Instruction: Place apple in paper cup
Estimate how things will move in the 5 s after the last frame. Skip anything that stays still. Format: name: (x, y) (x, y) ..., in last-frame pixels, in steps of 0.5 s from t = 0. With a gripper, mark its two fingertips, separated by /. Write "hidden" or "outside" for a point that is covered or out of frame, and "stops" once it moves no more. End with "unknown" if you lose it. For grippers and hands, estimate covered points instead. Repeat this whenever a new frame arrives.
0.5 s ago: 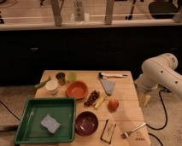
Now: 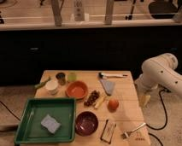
robot's right gripper: (142, 106)/(137, 85) (142, 106)/(137, 85) (142, 106)/(137, 85) (137, 109)/(130, 89) (135, 112)/(126, 92) (132, 114)/(122, 95) (130, 114)/(119, 96) (129, 113)/(117, 96) (128, 112)/(116, 96) (127, 111)/(115, 96) (127, 111)/(114, 97)

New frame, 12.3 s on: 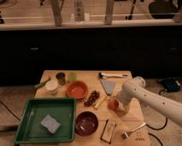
red apple: (113, 105) (113, 105) (113, 105) (113, 105) (113, 105) (114, 107) (114, 107) (113, 106) (112, 104) (111, 103) (110, 101)
robot's right gripper: (125, 112)/(111, 99) (125, 112)/(111, 99) (125, 112)/(111, 99) (125, 112)/(111, 99) (124, 111)/(112, 100) (125, 111)/(112, 99) (125, 111)/(110, 99) (125, 112)/(110, 101) (124, 114)/(109, 105) (118, 111)/(113, 108) (117, 107)/(116, 106)

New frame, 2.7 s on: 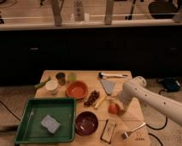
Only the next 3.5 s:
red apple: (114, 108) (113, 107) (112, 105) (112, 104) (111, 102) (110, 101) (109, 99) (109, 99)
robot's right gripper: (126, 112)/(112, 99) (125, 111)/(110, 99) (125, 113)/(109, 102) (121, 114)/(110, 107) (116, 109)/(114, 108) (116, 106)/(115, 105) (112, 102)/(111, 101) (108, 99)/(107, 98)

